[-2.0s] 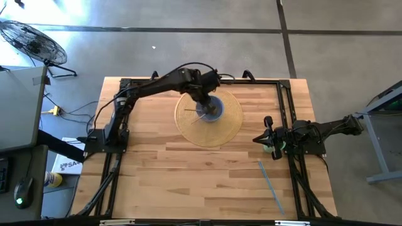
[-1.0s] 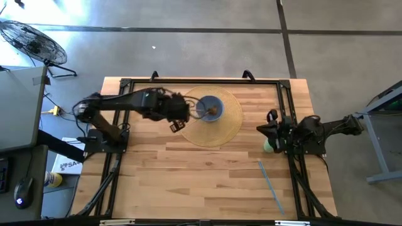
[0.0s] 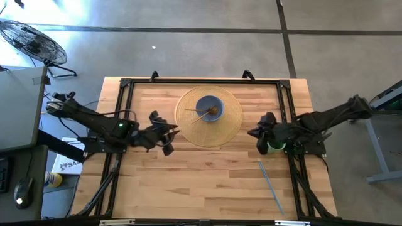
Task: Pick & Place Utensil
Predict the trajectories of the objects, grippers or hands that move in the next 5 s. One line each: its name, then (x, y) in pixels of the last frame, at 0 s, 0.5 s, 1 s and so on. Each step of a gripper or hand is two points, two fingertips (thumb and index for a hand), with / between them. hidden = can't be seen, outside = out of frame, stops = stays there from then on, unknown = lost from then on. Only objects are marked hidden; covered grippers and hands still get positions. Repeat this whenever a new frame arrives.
robot's left gripper: (179, 126)/(181, 130) (171, 129)/(172, 133) (170, 133)/(172, 137) (170, 135)/(171, 139) stops
robot's right gripper: (247, 133)/(247, 133) (260, 142)/(260, 142) (263, 144)/(263, 144) (264, 144)/(267, 141) (265, 142)/(271, 138) (265, 141)/(271, 138) (266, 142)/(271, 139) (268, 145)/(274, 142) (270, 149)/(275, 146) (270, 149)/(272, 147) (268, 149)/(268, 148)

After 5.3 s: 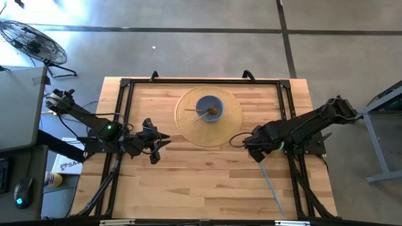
green cup: (273, 142) hidden hidden hidden hidden (242, 137) stops
robot's right gripper: (266, 148)/(266, 148) (254, 146)/(254, 146) (240, 145)/(241, 144) (237, 145)/(238, 144) (236, 146)/(240, 139) (253, 134)/(259, 126) (255, 151)/(263, 140) (245, 154)/(251, 141) (241, 148)/(247, 135) (237, 146)/(243, 132) (235, 147)/(241, 132)

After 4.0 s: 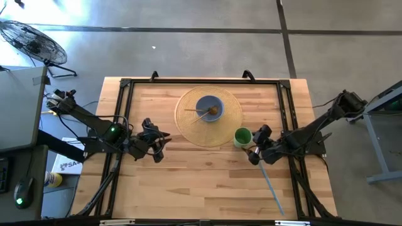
green cup: (242, 137) (241, 137) (239, 137) (238, 136) (240, 127) (240, 100) (234, 87) (232, 88) stops
robot's right gripper: (241, 148)/(247, 135) (237, 146)/(243, 132) (235, 147)/(241, 132) (231, 144)/(238, 130) (232, 133)/(240, 121) (231, 102)/(242, 94) (223, 89)/(234, 83) (222, 88)/(233, 83) (221, 89)/(233, 83) (221, 92)/(233, 86) (225, 95)/(236, 89)

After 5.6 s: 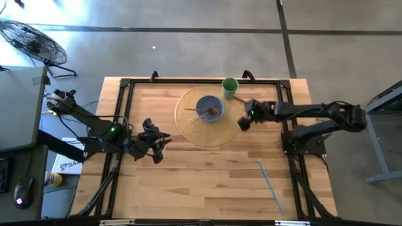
blue straw: (271, 187) (271, 187) (271, 187) (271, 187) (259, 160) (248, 134) (236, 107) (235, 77) (235, 80) (238, 87) (239, 88)
robot's right gripper: (238, 121)/(249, 113) (253, 158)/(263, 152) (257, 168)/(267, 163) (258, 168)/(264, 165) (260, 168)/(261, 167) (250, 160)/(250, 160) (237, 96)/(237, 96) (244, 59)/(244, 59) (240, 70)/(240, 70) (236, 72)/(241, 69) (248, 73)/(253, 68)

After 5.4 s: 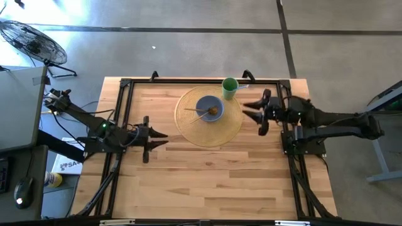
human hand: outside outside outside outside outside outside outside outside outside (33, 203)/(15, 200) (33, 195)/(23, 186)
robot's left gripper: (169, 137)/(169, 142) (167, 131)/(167, 135) (166, 130)/(167, 135) (164, 124)/(165, 128) (159, 127)/(160, 131) (156, 131)/(155, 136) (159, 127)/(158, 131) stops
robot's right gripper: (243, 110)/(244, 104) (241, 122)/(242, 117) (251, 133)/(251, 127) (257, 134)/(256, 128) (254, 137)/(253, 131) stops

